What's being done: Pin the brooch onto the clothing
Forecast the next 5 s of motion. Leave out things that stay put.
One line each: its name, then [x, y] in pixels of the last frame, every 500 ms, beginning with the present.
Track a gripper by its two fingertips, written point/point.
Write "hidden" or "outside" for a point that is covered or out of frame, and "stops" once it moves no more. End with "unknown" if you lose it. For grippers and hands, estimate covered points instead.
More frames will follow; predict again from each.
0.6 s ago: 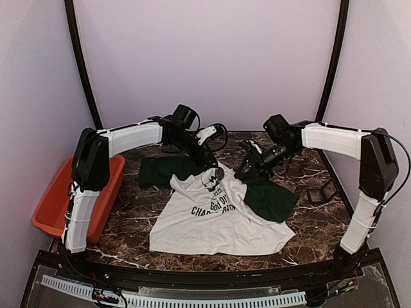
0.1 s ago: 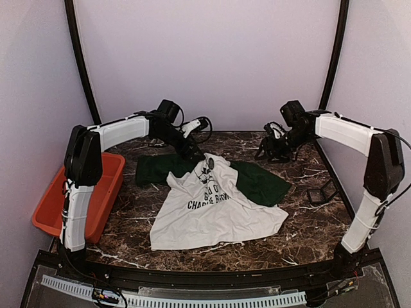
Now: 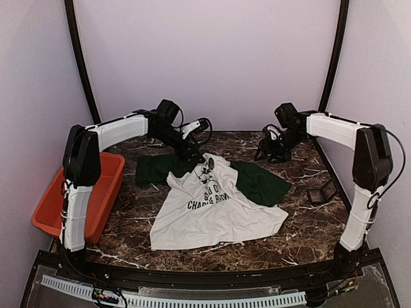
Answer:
white and green Charlie Brown T-shirt: [213, 201] [213, 201] [213, 201] [213, 200] [218, 194] [217, 188] [215, 179] [212, 181] stops
round dark green brooch: [211, 164] [211, 164] [211, 164] [213, 165] [230, 168] [231, 165] [233, 157] [226, 157] stops
round yellow and grey brooch: hidden hidden hidden hidden [194, 167] [193, 161] [190, 154] [184, 156] stops
robot's left gripper: [199, 148]/[204, 162] [179, 137]/[191, 151] [172, 149]/[186, 163] [183, 158]/[184, 159] [167, 147]/[168, 147] [165, 138]/[165, 138] [158, 134]/[159, 135] [140, 132]/[158, 139] [159, 117]/[180, 126] [144, 181]/[166, 191] [148, 204]/[168, 213]
robot's right gripper: [255, 159]/[267, 162] [238, 155]/[251, 157] [228, 162]/[240, 162] [240, 164]/[240, 164] [276, 160]/[276, 160] [271, 149]/[271, 149] [259, 118]/[262, 118] [264, 129]/[272, 129] [262, 164]/[269, 163] [270, 193]/[281, 193] [270, 203]/[282, 204]

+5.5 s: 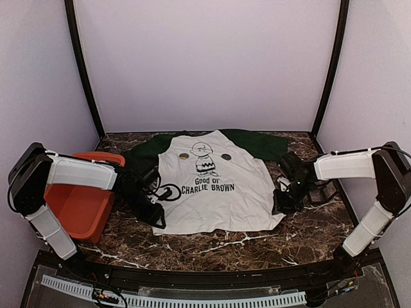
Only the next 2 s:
robot's left gripper: [157, 224]/[164, 227] [156, 231]/[156, 231] [143, 223]/[162, 230] [114, 144]/[139, 151] [85, 115]/[113, 121]
robot's right gripper: [273, 213]/[279, 213] [282, 216]/[282, 216] [274, 210]/[299, 210] [288, 129]/[311, 131] [329, 98]/[349, 96]

